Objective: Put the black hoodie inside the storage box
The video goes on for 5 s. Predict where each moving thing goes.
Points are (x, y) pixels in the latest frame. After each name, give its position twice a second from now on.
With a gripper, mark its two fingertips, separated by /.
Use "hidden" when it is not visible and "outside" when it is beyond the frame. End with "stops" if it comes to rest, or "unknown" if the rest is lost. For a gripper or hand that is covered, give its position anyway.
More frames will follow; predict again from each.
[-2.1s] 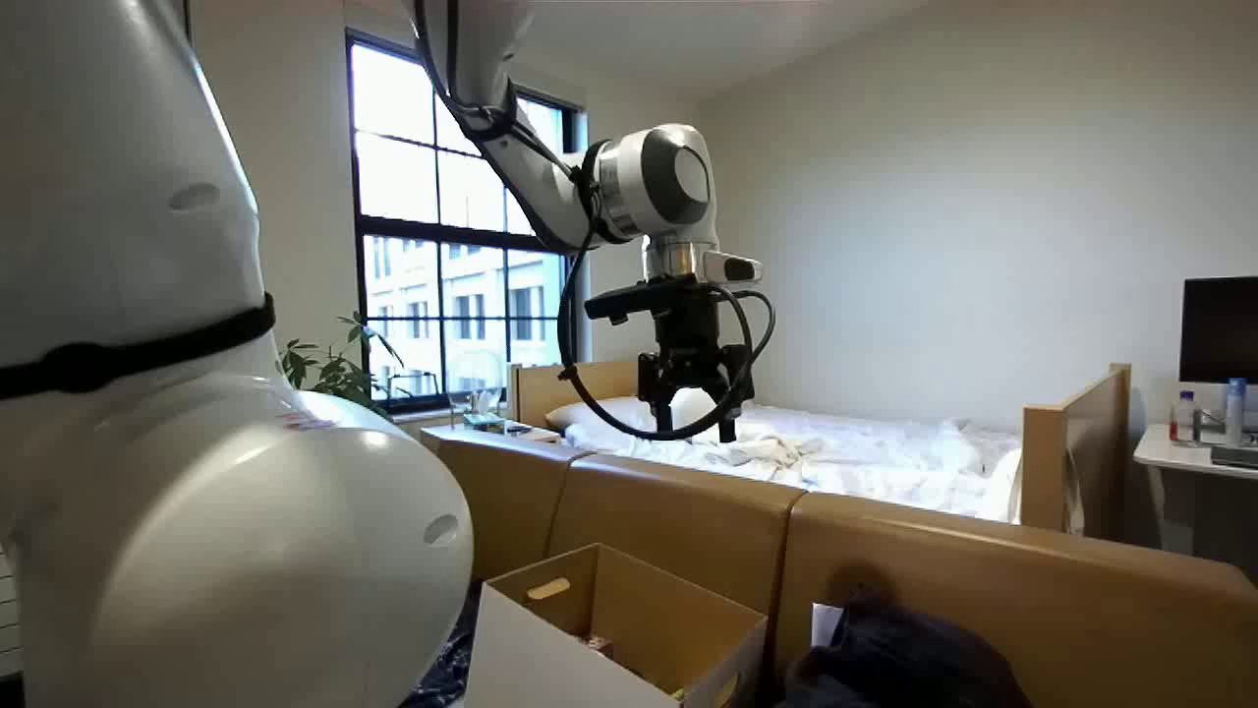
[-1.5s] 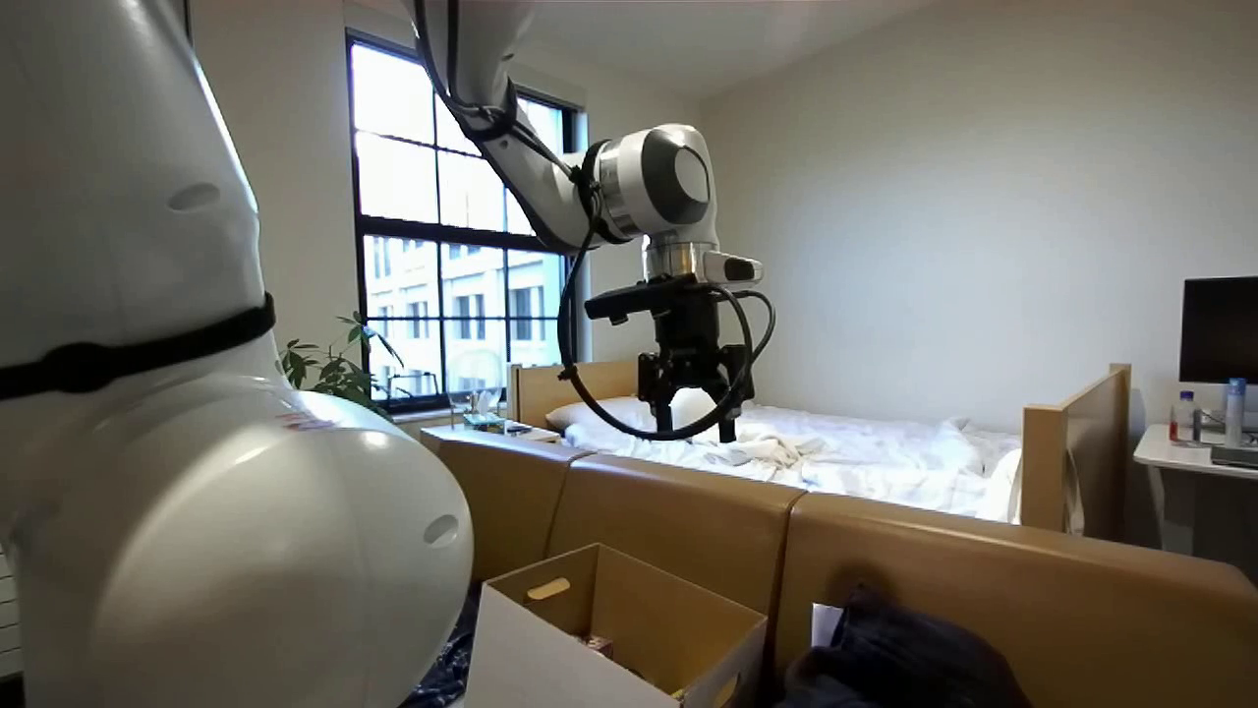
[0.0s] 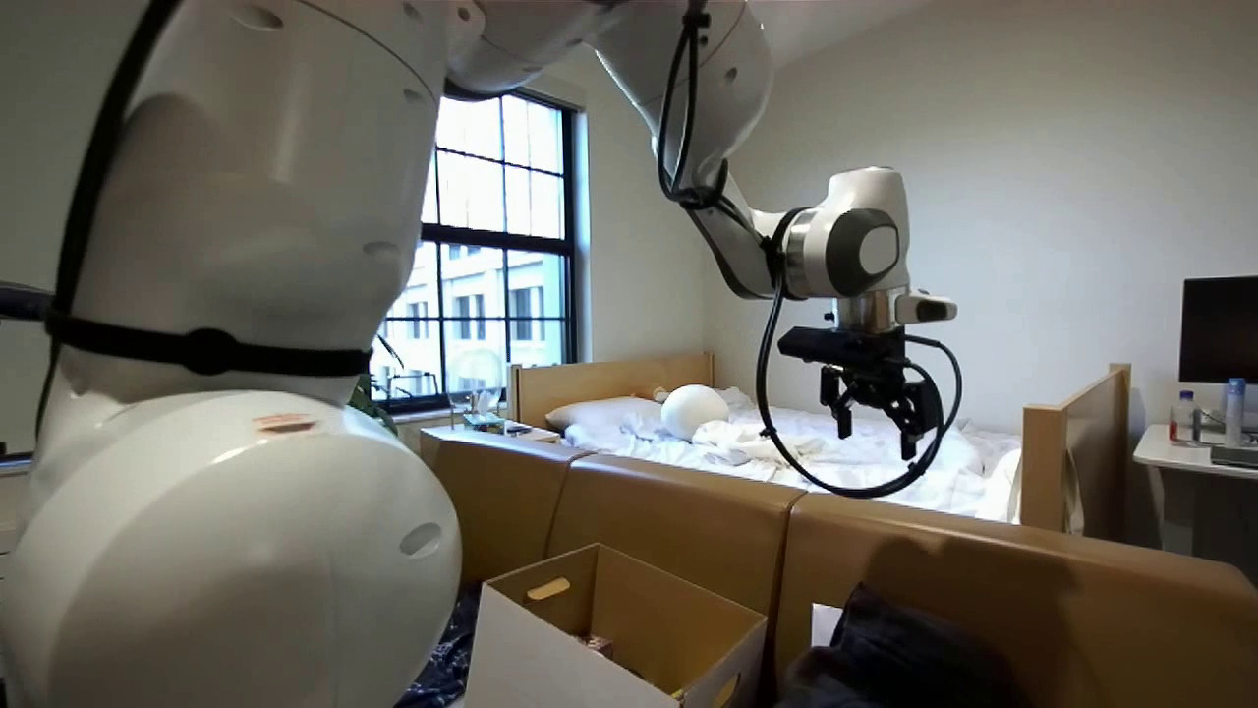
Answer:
black hoodie: (904, 669) (904, 669) (904, 669) (904, 670) (904, 671) (904, 674) (903, 679) (902, 685) (899, 687) (885, 685) (864, 655)
gripper: (905, 454)/(848, 435) (909, 481)/(851, 461) (919, 510)/(861, 488) (930, 592)/(873, 564) (936, 663)/(879, 631) (937, 693)/(885, 662) (927, 695)/(902, 679) (919, 702)/(908, 695) (905, 700)/(895, 693) (883, 691)/(873, 685) (864, 586)/(855, 581)

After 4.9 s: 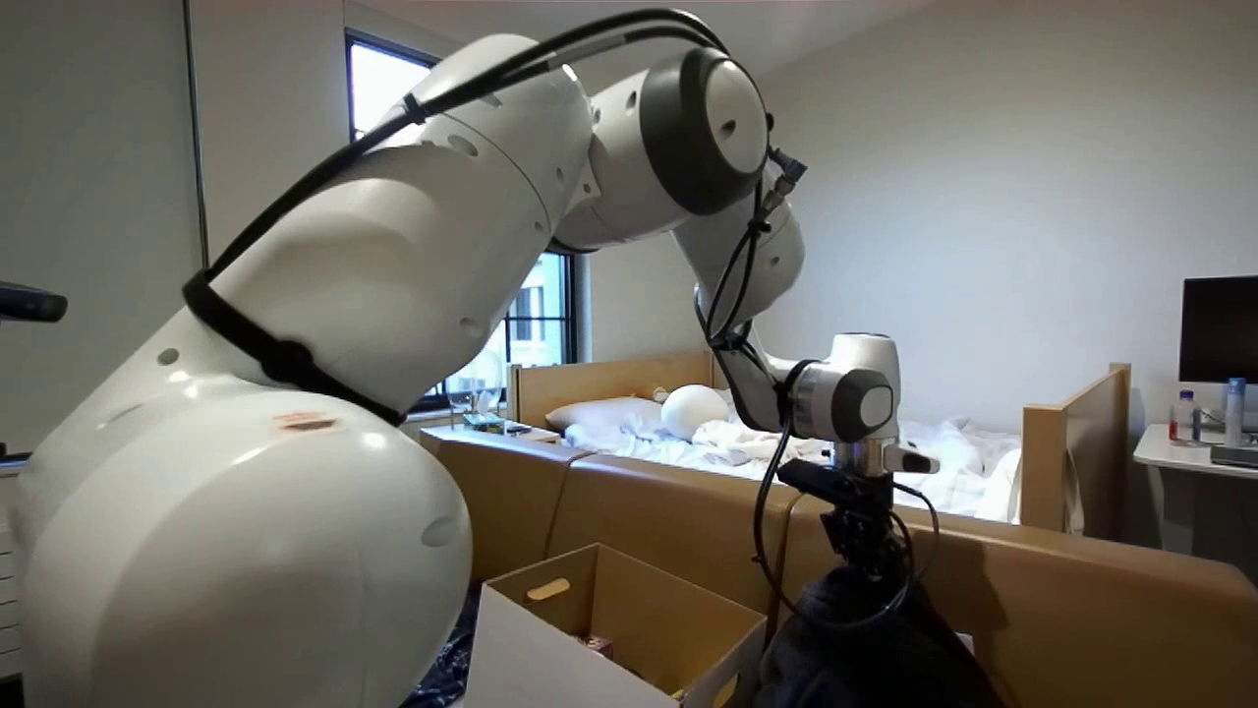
black hoodie: (869, 661) (829, 617) (790, 572) (779, 523) (787, 471) (795, 419) (752, 338) (638, 309) (607, 305) (659, 291) (694, 285)
gripper: (869, 599)/(860, 594) (865, 521)/(856, 521) (806, 412)/(800, 416) (742, 292)/(736, 297) (744, 286)/(738, 291) (755, 151)/(750, 157) (708, 26)/(704, 32) outside outside outside outside

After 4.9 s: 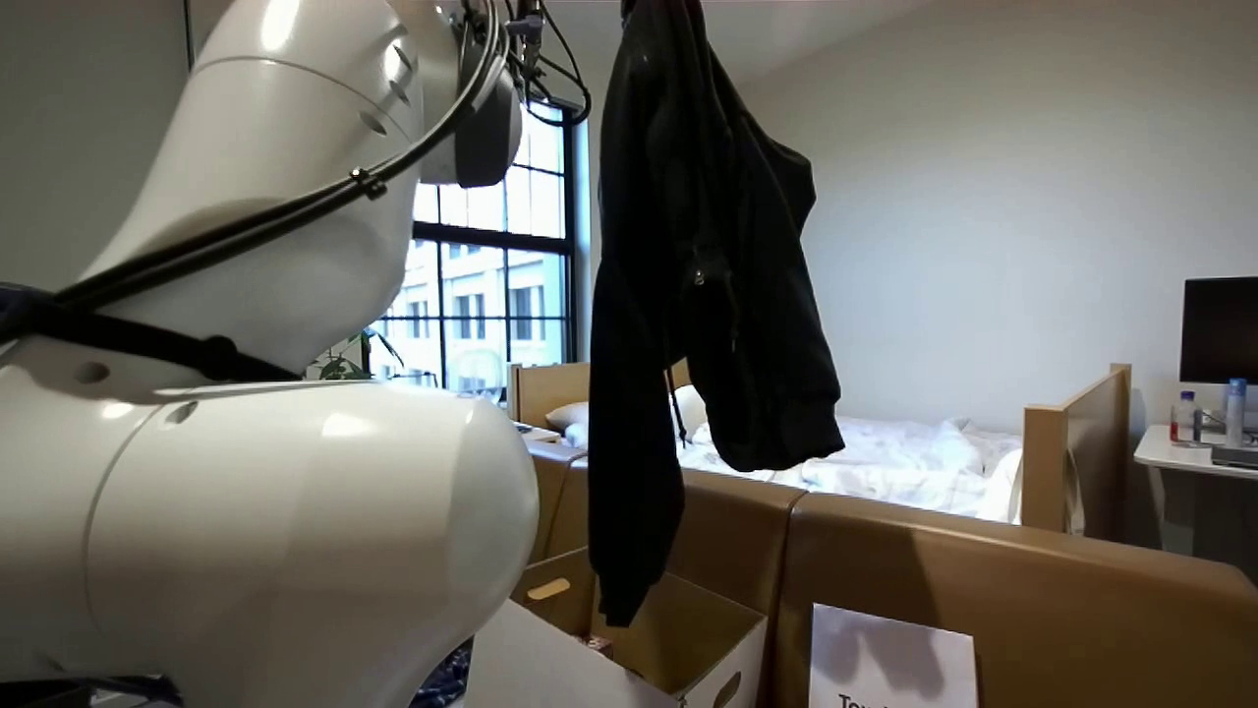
black hoodie: (698, 283) (670, 298) (664, 359) (663, 432) (661, 498) (654, 516) (647, 533) (644, 578) (648, 623) stops
gripper: outside (671, 29)/(670, 24) (686, 78)/(685, 74) (676, 199)/(676, 195) (690, 281)/(691, 278) (687, 347)/(690, 347) (632, 382)/(633, 384) (617, 385)/(616, 396) (631, 357)/(624, 386) (651, 312)/(635, 346) (657, 216)/(626, 252)

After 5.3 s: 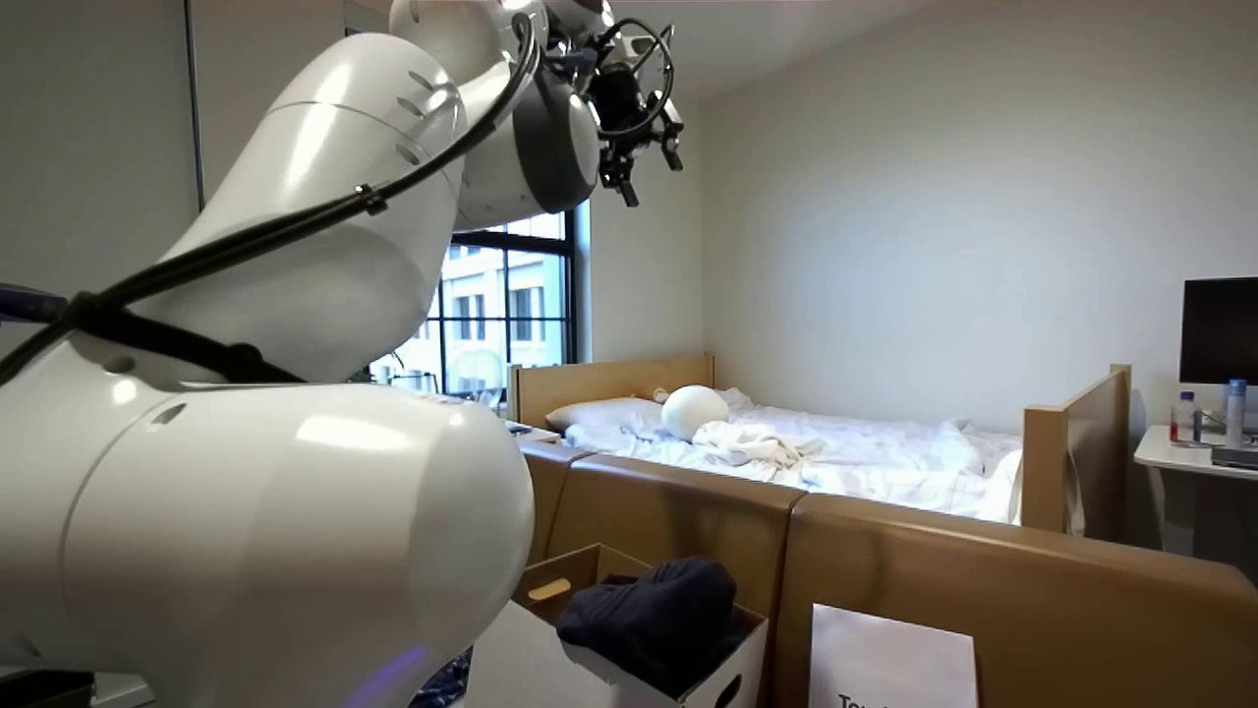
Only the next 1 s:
gripper: (677, 169)/(638, 203) (704, 118)/(655, 137) (721, 85)/(666, 98)

